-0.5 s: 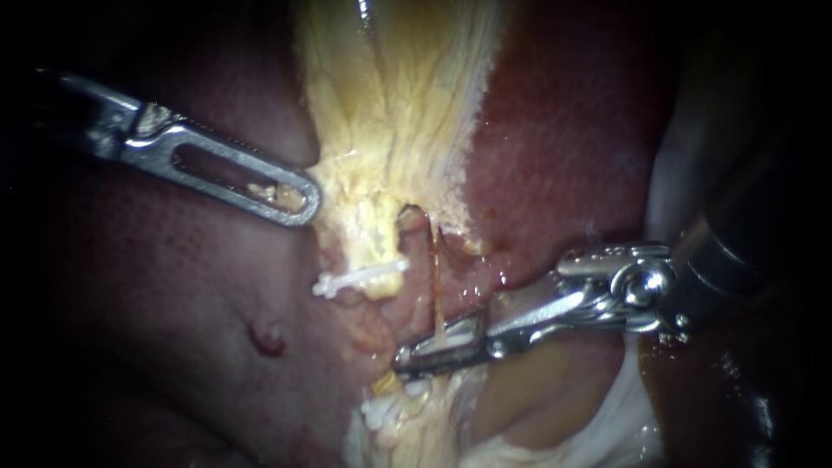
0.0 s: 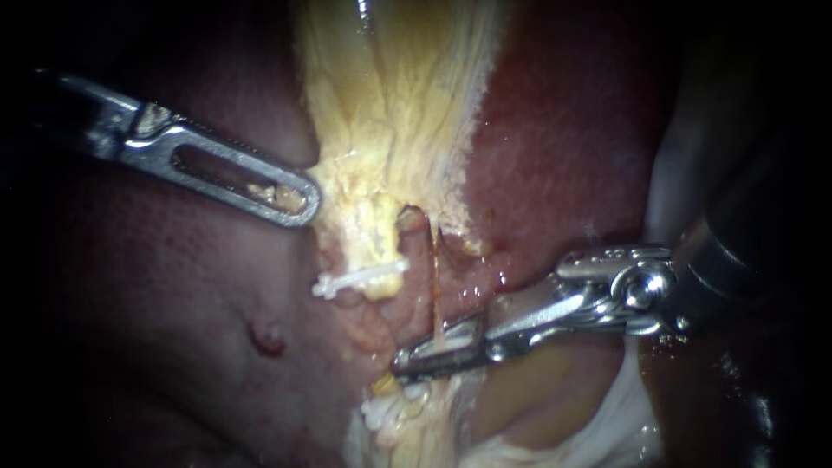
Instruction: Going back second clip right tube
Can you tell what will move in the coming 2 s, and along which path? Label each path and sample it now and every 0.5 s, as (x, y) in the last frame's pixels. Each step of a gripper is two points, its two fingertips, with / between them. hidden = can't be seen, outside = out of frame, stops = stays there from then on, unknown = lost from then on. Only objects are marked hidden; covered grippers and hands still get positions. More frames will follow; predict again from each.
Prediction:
white surgical clip: (435, 347) (434, 332) (434, 327) (436, 324) (441, 326)
yellowish gallbladder with duct: (393, 122) (393, 122) (393, 122) (399, 122) (410, 120)
white surgical clip: (360, 277) (360, 277) (360, 277) (367, 280) (401, 286)
left gripper: (317, 204)/(313, 211) (316, 204)/(312, 211) (316, 204)/(312, 211) (326, 210)/(323, 217) (376, 226)/(372, 233)
right gripper: (394, 360)/(394, 374) (405, 301)/(398, 358) (468, 249)/(465, 325) (502, 227)/(505, 308) (507, 225)/(513, 307)

